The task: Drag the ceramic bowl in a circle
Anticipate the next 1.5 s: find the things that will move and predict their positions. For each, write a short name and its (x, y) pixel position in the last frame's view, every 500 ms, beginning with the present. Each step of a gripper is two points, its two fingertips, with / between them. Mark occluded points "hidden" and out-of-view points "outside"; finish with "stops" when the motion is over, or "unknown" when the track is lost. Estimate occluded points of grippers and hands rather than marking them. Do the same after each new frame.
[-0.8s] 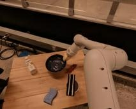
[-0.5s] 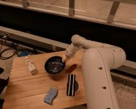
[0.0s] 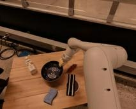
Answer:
dark ceramic bowl: (52, 71) (44, 69) (44, 67) (45, 66)
robot's right gripper: (60, 66)/(61, 66) (50, 64)/(52, 63) (50, 62)/(53, 61) (52, 61)/(53, 60)

